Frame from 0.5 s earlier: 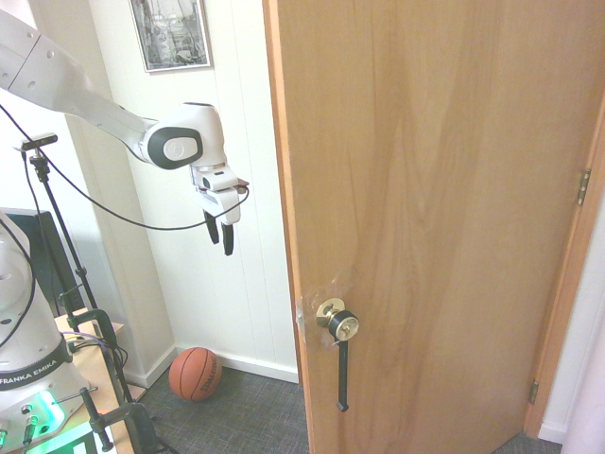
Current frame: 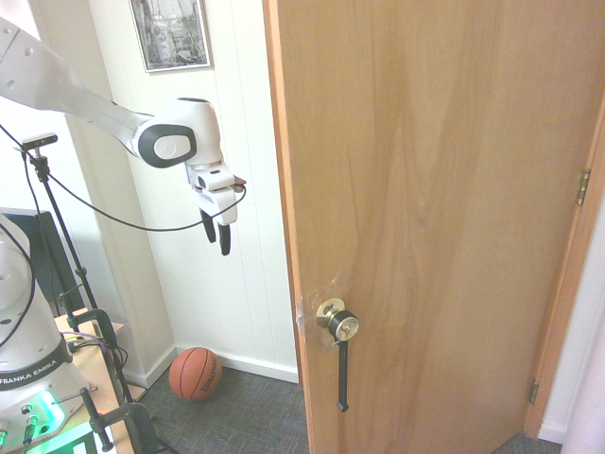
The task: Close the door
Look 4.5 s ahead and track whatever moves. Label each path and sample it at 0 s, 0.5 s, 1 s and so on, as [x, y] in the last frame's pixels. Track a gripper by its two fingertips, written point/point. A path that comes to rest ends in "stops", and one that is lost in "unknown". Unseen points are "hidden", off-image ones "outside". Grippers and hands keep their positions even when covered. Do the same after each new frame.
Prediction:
wooden door: [427, 218] [427, 218] [427, 218] [427, 218] [427, 218] [427, 218] [423, 217] [420, 212] [424, 204] [429, 198]
gripper: [228, 253]/[216, 242] [215, 253]/[207, 237] [213, 273]/[213, 246] [231, 292]/[237, 257] [268, 309]/[276, 267] [333, 310]/[335, 272] [322, 290]/[319, 259] [309, 232]/[301, 215] [308, 185]/[299, 175] [319, 182]/[310, 173]

